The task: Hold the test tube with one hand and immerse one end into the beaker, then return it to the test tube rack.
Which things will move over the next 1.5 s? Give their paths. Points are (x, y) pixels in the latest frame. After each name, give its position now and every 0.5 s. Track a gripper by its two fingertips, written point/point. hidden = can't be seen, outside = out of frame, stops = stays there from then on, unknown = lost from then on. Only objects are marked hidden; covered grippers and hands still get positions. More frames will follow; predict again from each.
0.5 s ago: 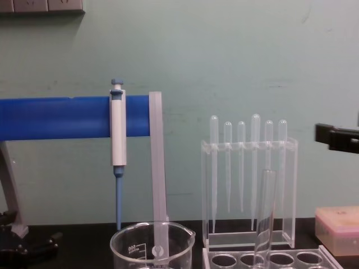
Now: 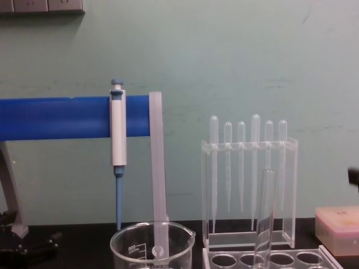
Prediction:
robot's right gripper: (354, 176)/outside outside outside outside

